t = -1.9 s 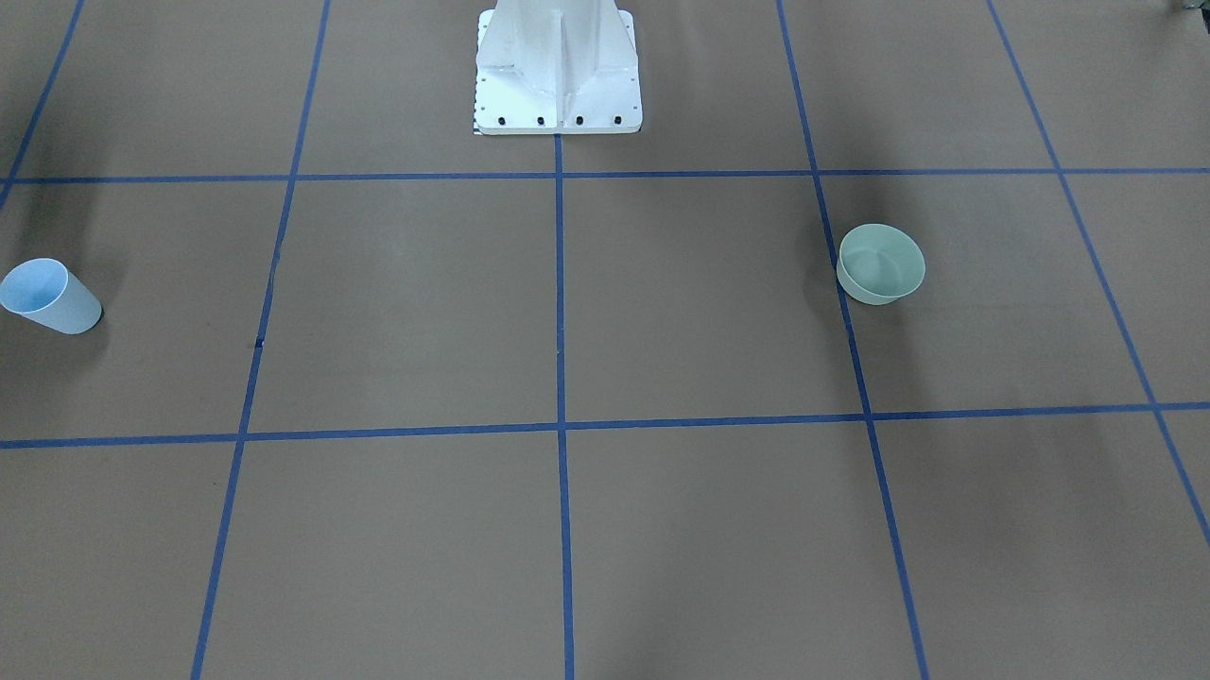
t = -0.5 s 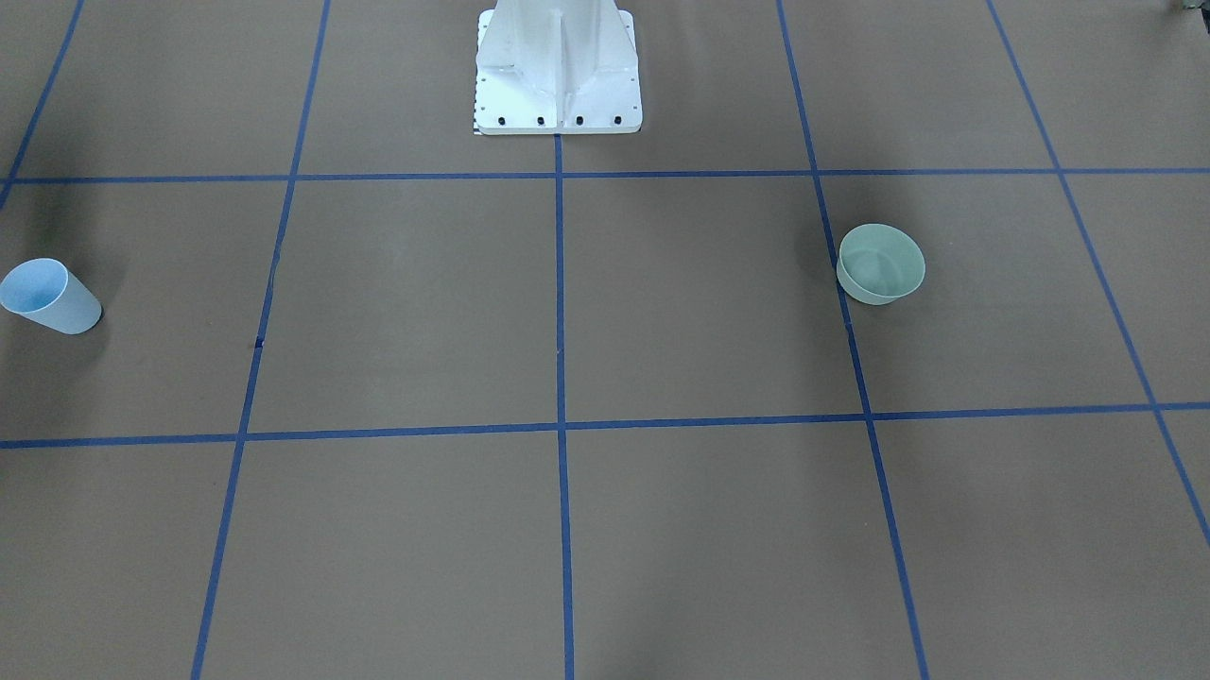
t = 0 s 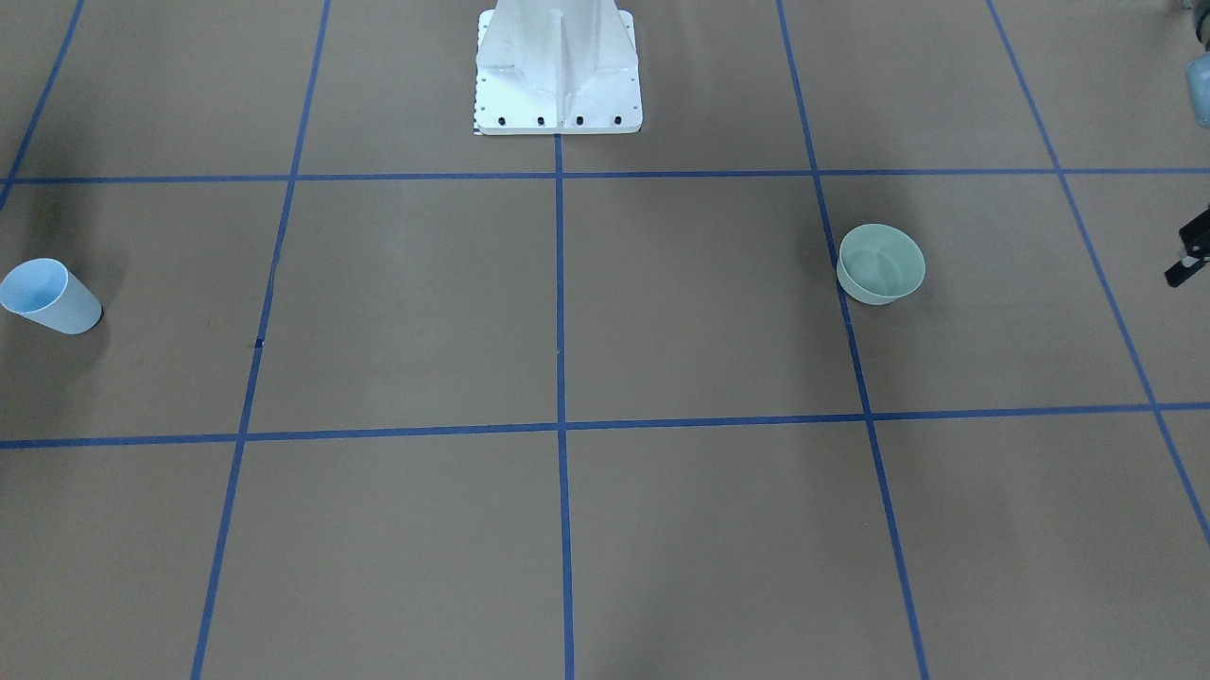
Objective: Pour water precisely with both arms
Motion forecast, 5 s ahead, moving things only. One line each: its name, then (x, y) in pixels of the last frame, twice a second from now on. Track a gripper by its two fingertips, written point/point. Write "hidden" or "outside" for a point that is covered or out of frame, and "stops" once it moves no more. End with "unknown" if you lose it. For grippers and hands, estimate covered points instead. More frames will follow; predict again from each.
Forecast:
pale green bowl: (879, 264) (879, 264) (879, 264) (879, 264) (856, 257) (826, 251) (721, 273) (615, 294) (550, 311) stops
robot's left gripper: outside/(1173, 283) (1083, 325)/(1018, 312) (977, 307)/(917, 294) (937, 290)/(883, 277) (902, 287)/(895, 285) (867, 262)/(865, 261) (774, 274)/(773, 274) (632, 310)/(631, 310) (593, 321)/(591, 321) (604, 328)/(588, 325) (680, 330)/(615, 316)

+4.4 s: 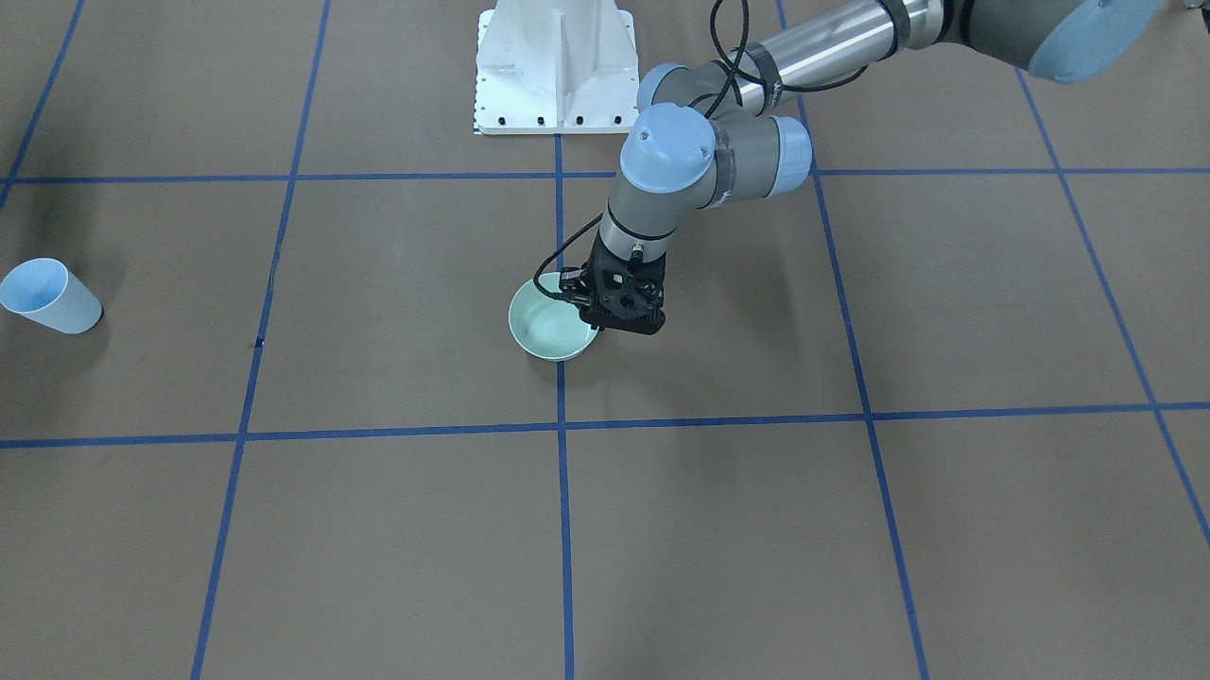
robot's left gripper: (599, 327)/(594, 326) (645, 335)/(592, 324) (844, 309)/(766, 289) (1142, 309)/(1050, 281) outside outside stops
robot's right gripper: outside outside outside outside (77, 238)/outside (149, 249)/(82, 221) (144, 271)/(86, 236) (120, 295)/(71, 258) (93, 312)/(47, 272) (73, 321)/(28, 280) (61, 324)/(15, 283)

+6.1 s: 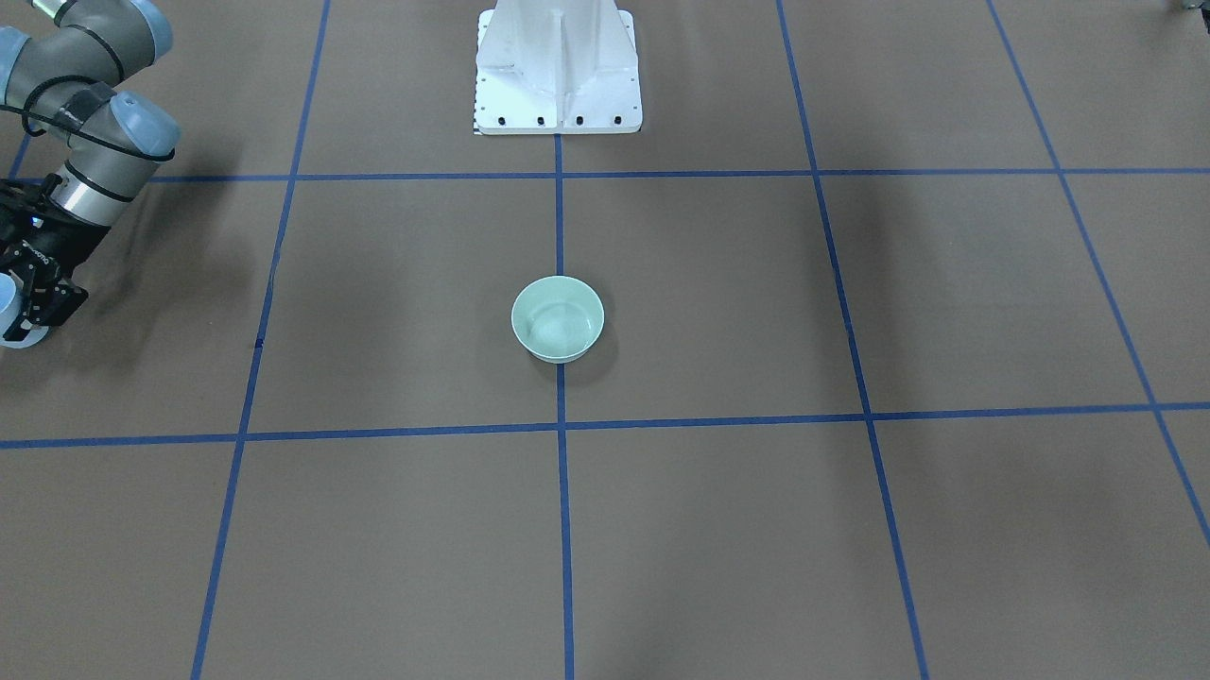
light blue cup: (6, 310) (2, 334) (81, 331) (167, 326) (256, 318) (356, 299) (437, 283) (467, 275) (496, 267) (519, 259) (523, 252)
robot's right gripper: (3, 338)/outside (4, 362)/outside (56, 365)/outside (167, 348)/(100, 355) (306, 320)/(250, 346) (406, 283)/(366, 320) (489, 280)/(453, 318) (525, 275)/(489, 309) (526, 260)/(489, 290) (531, 243)/(494, 271) (528, 239)/(491, 265)

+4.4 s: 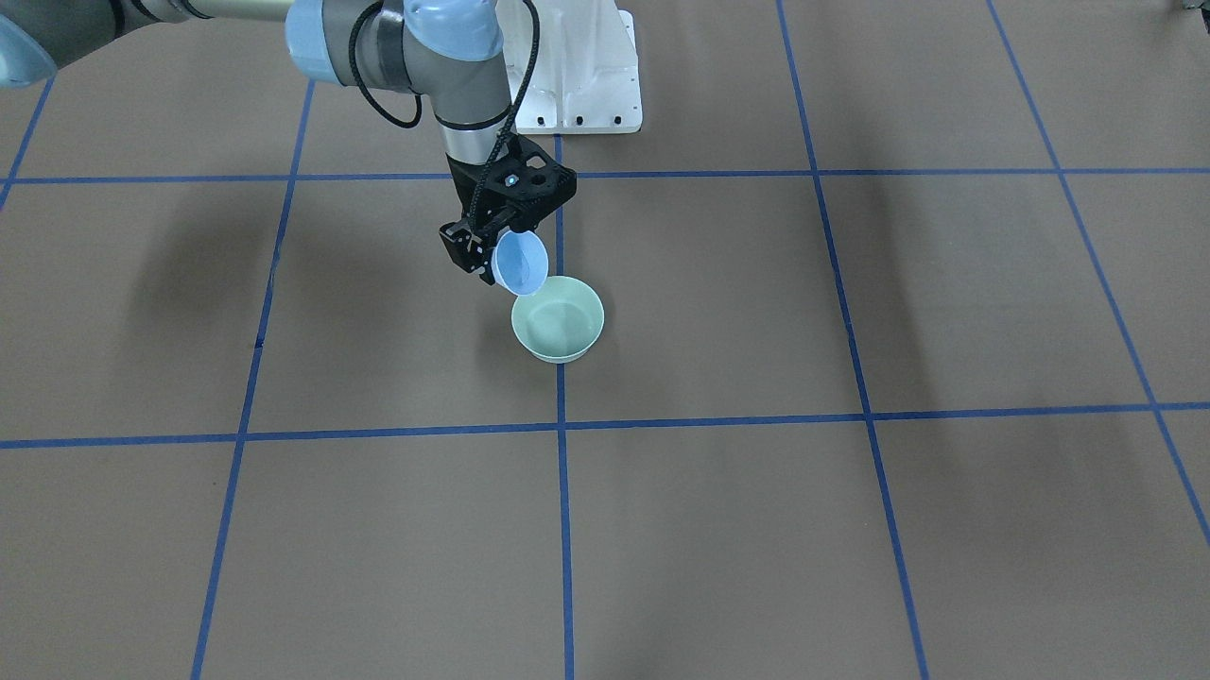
light blue cup: (518, 261) (522, 254) (528, 249) (535, 244) (542, 240) (549, 229) (556, 217) (523, 233) (491, 249) (439, 262) (338, 267)
robot's right gripper: (530, 247)/(492, 275) (529, 239)/(491, 266) (536, 242)/(499, 268) (553, 250)/(517, 273) (554, 234)/(517, 255) (560, 224)/(522, 244) (566, 214)/(529, 231) (566, 219)/(528, 237) (539, 237)/(494, 254) (461, 255)/(405, 270) (386, 281)/(319, 284)

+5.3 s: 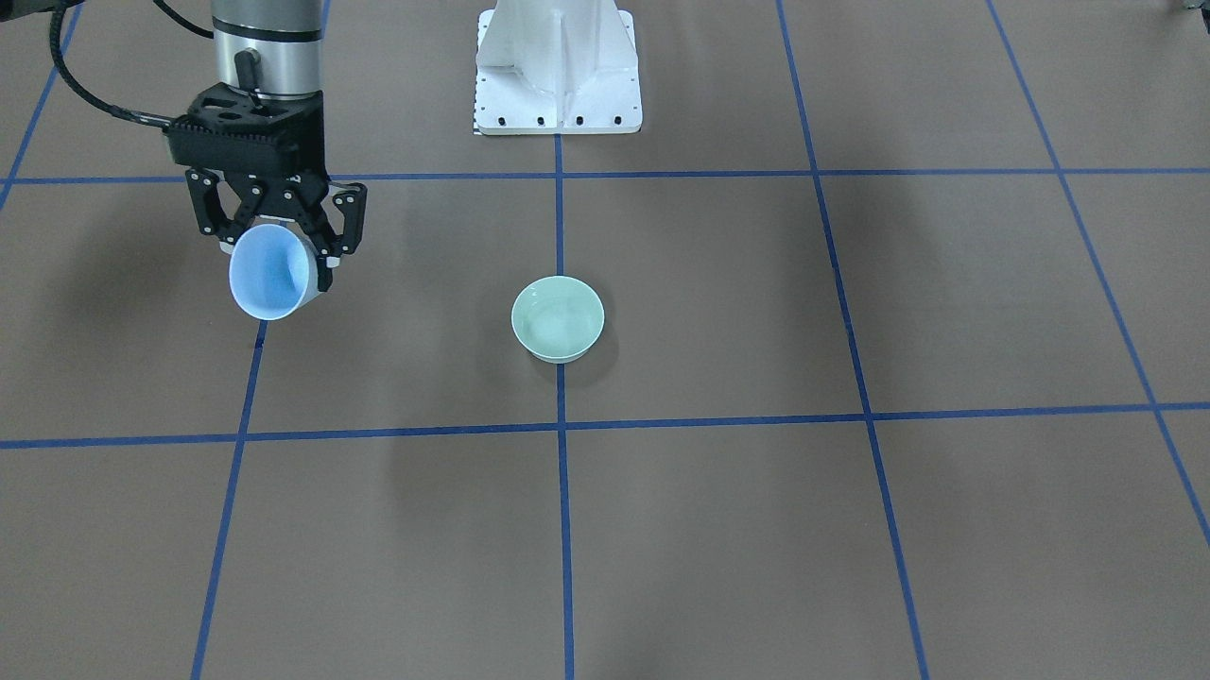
light blue cup: (274, 270) (184, 281) (129, 304) (106, 327) (114, 332) (120, 336) stops
robot's left gripper: outside (1197, 299)/(1120, 286) (1132, 320)/(1056, 296) (979, 323)/(913, 291) (945, 320)/(880, 289) (942, 321)/(878, 289) (942, 322)/(877, 290) (935, 323)/(870, 292) (869, 321)/(804, 298) (759, 305)/(690, 294) (671, 322)/(602, 324)
robot's right gripper: (323, 288)/(253, 279) (222, 310)/(157, 290) (149, 332)/(91, 310) (133, 352)/(79, 335) (145, 355)/(93, 339) (148, 358)/(97, 341) (154, 354)/(87, 333) (125, 346)/(51, 324) (91, 368)/(5, 348) (4, 354)/outside outside

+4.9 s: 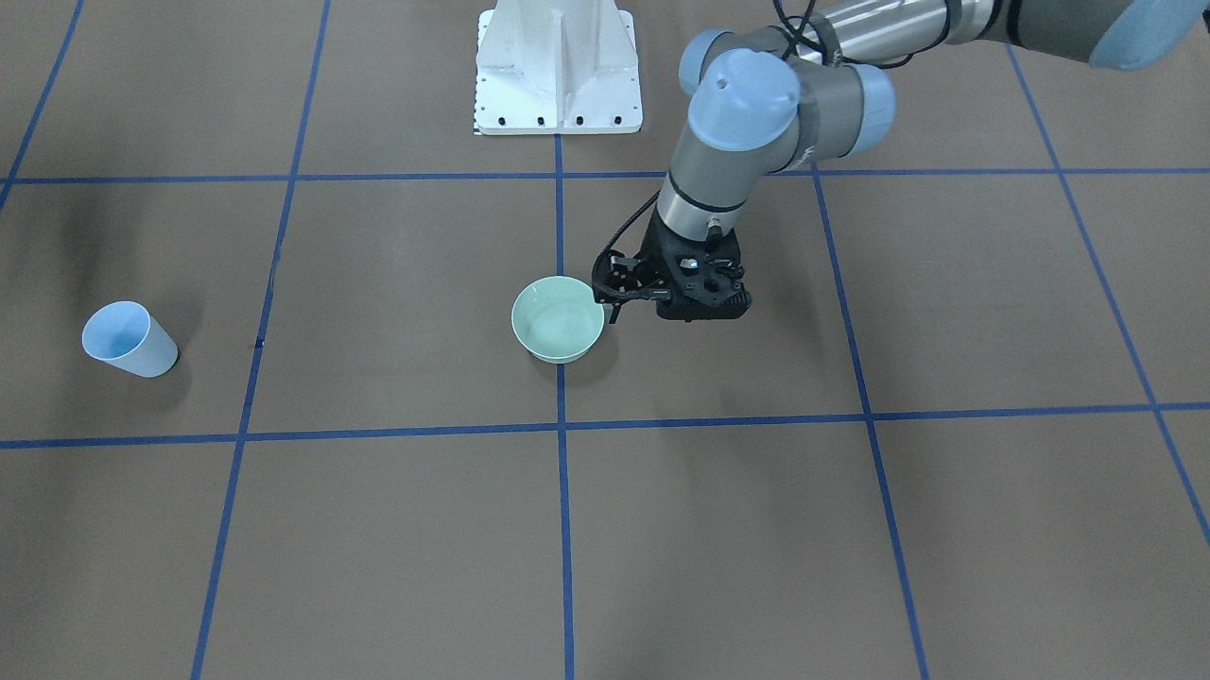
pale green bowl: (558, 319) (556, 319) (555, 319) (554, 318) (645, 314) (771, 309) (879, 309) (939, 321) (995, 333) (998, 344) (998, 344)
robot's left gripper: (683, 317)/(614, 317) (646, 325)/(580, 328) (622, 313)/(572, 315) (596, 315)/(594, 315) (625, 316)/(624, 316) (781, 319)/(779, 318) (946, 320)/(944, 320) (1020, 335)/(1019, 334) (1035, 352)/(1033, 351) (1071, 363)/(1033, 345) outside/(1142, 340)

